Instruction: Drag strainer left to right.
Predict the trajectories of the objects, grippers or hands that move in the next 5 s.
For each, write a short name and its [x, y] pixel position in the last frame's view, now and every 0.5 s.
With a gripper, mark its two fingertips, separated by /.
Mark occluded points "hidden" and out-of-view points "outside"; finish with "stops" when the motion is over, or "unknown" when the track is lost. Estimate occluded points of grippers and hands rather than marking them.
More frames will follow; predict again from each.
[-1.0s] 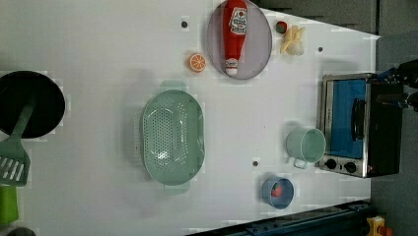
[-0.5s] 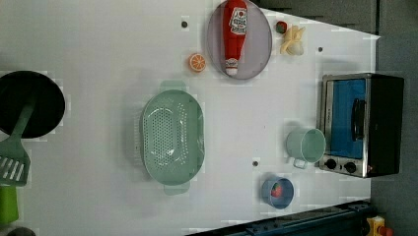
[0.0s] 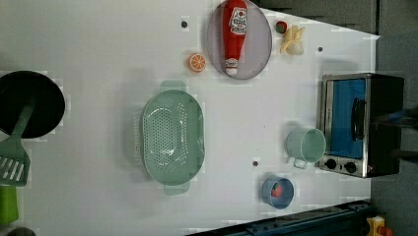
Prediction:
green oval strainer: [172, 138] [172, 138] [172, 138] [173, 137] [182, 132] [182, 132] [186, 131] [200, 129] [221, 133] [245, 133] [259, 128]
black robot gripper: [372, 121]/[391, 154] [230, 138]/[254, 171] [184, 134]/[200, 169] [163, 123]/[172, 156] [182, 118]/[187, 148] [181, 109]/[184, 141] [190, 116]/[191, 146] [204, 116]/[204, 145] [224, 117]/[226, 146] [246, 120]/[246, 147] [259, 115]/[260, 142]

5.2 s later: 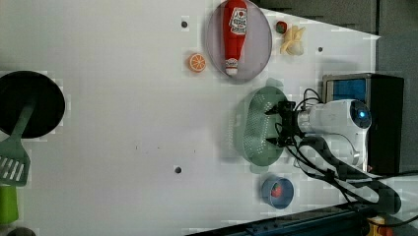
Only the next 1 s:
black robot gripper: [265, 113]/[266, 140] [286, 111]/[292, 140] [307, 110]/[318, 141]

